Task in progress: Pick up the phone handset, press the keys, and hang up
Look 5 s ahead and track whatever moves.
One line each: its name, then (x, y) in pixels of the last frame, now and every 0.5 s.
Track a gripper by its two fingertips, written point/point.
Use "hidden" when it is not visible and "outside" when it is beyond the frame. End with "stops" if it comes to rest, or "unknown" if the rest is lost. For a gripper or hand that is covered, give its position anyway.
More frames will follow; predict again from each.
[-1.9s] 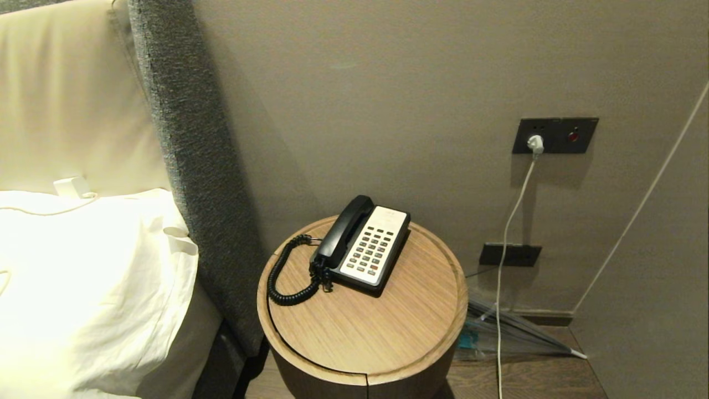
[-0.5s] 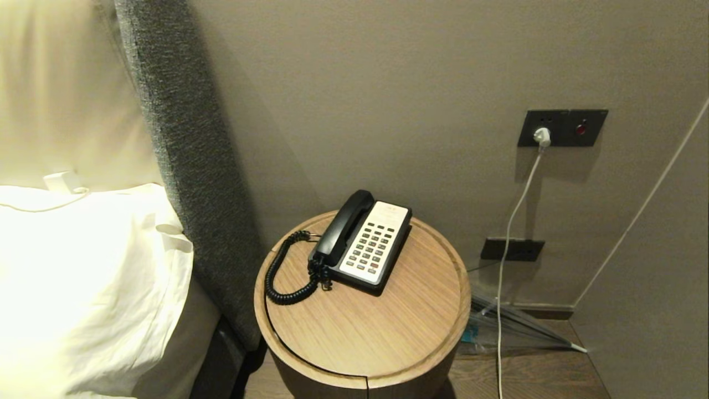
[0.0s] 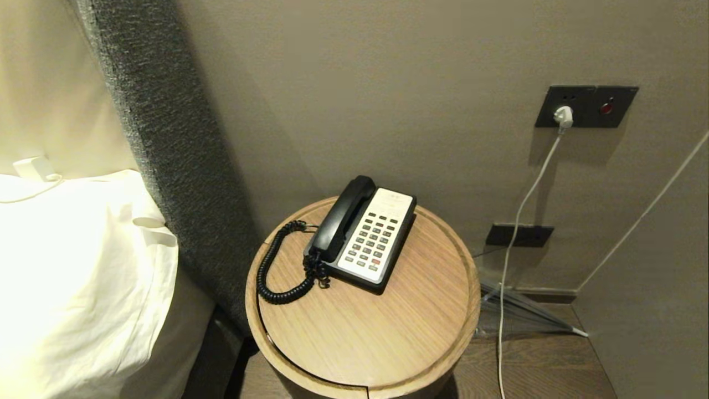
black phone handset: (341, 219) (340, 210) (338, 203) (335, 197) stops
phone base with silver keypad: (364, 238) (363, 231) (362, 225) stops
robot's left gripper: outside outside outside outside outside outside (106, 212)/(109, 213) (253, 178)/(255, 179) (290, 165)/(309, 173) (286, 158)/(332, 181) (299, 152)/(354, 186)

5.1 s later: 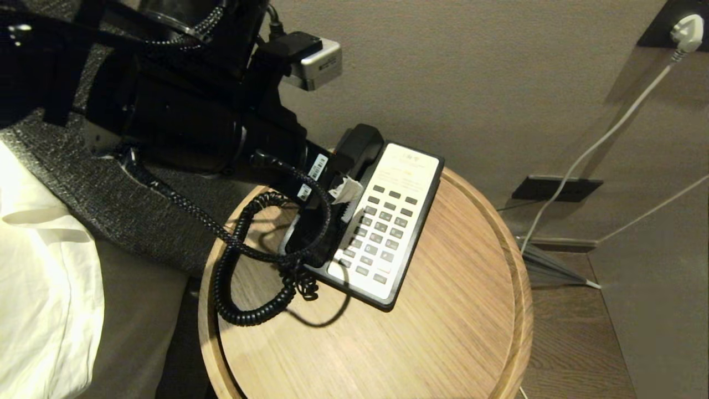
black phone handset: (335, 196) (335, 196) (335, 196) (330, 192) (326, 187) (271, 156) (110, 124) hidden hidden hidden hidden
robot's left gripper: (302, 153)/(358, 188) (307, 163)/(365, 200) (310, 168)/(370, 204) (323, 179)/(354, 199) (323, 175)/(347, 189) (275, 132)/(304, 142) (138, 129)/(166, 114) outside outside stops

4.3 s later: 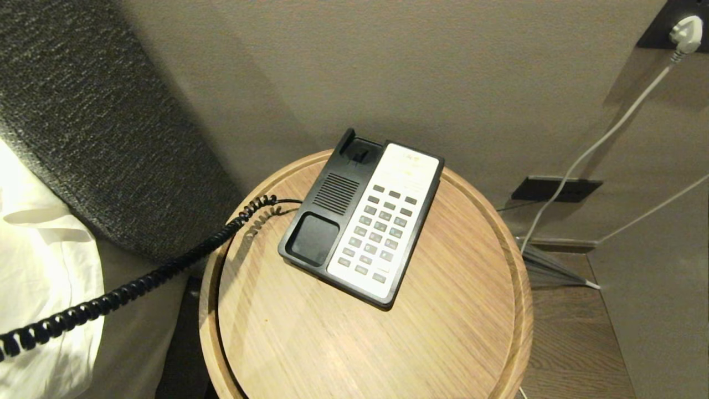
robot's right gripper: outside outside outside (649, 141)/(650, 141) (449, 157)/(450, 157) (415, 200)/(416, 200) (410, 220)/(412, 219) (403, 225)/(404, 224) (400, 226)/(402, 226) (400, 230)/(401, 229) (399, 238)/(401, 238)

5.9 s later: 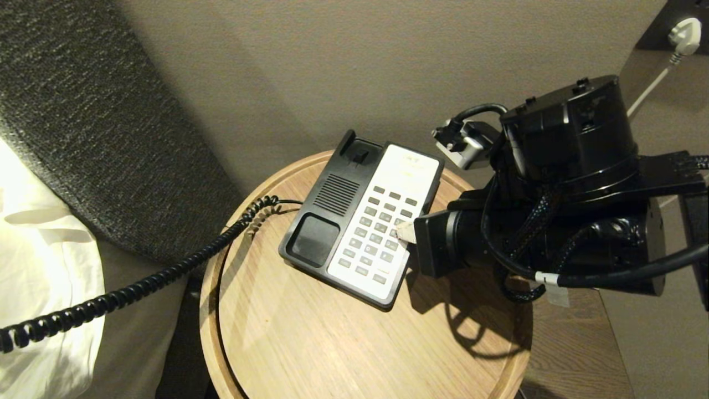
robot's right gripper: (403, 249)/(404, 248) (399, 234)/(401, 234) (392, 239)/(394, 239) (391, 245)/(392, 244) (391, 245)/(392, 244) (395, 251)/(397, 251) (398, 246)/(399, 246) (395, 236)/(396, 236) (392, 248)/(393, 247) (394, 257)/(395, 257) (389, 258)/(391, 257)

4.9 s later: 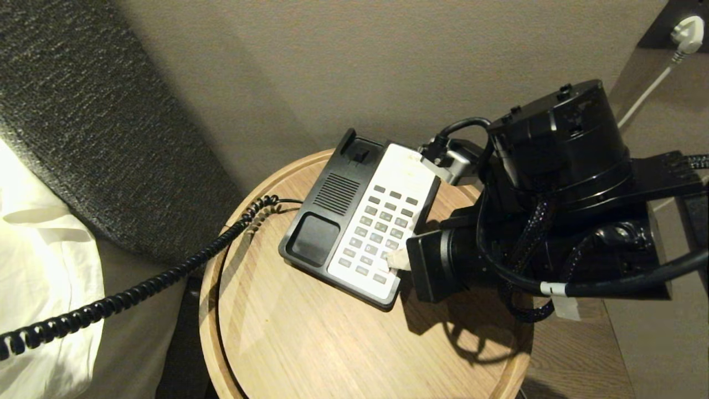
robot's right gripper: (390, 258)/(392, 258) (390, 259)/(392, 258) (390, 253)/(391, 252) (391, 268)/(393, 267) (387, 280)/(388, 279) (384, 286)/(385, 285) (383, 288)/(384, 287) (383, 283)/(384, 282) (380, 280)/(381, 279) (386, 275)/(387, 275) (387, 266)/(389, 265)

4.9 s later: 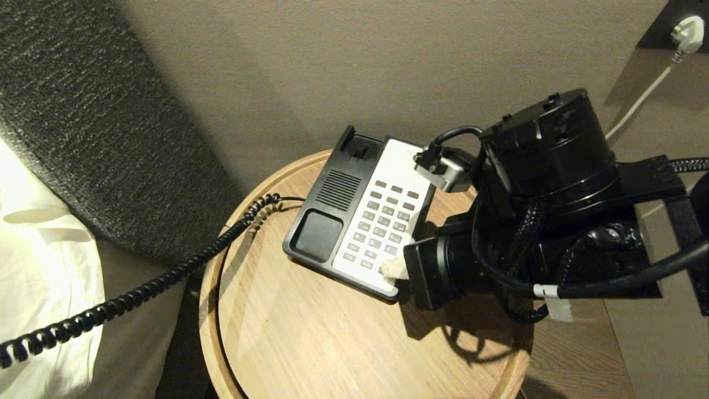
black phone handset: hidden hidden hidden (104, 111) (244, 151) (301, 182) (325, 197) (331, 199) (333, 197) stops
robot's left gripper: outside outside outside (141, 85)/(165, 76) (241, 130)/(272, 131) (300, 164)/(329, 168) (319, 181)/(347, 187) (320, 187)/(348, 193) (320, 189)/(347, 195) (328, 186)/(355, 191) (328, 199)/(354, 206)
robot's right gripper: (387, 267)/(388, 266) (391, 261)/(392, 261) (423, 242)/(425, 242) (492, 187)/(494, 187) (564, 161)/(565, 162) (600, 150)/(601, 151) (607, 149)/(609, 150) (615, 146)/(616, 147) (624, 140)/(625, 141) stops

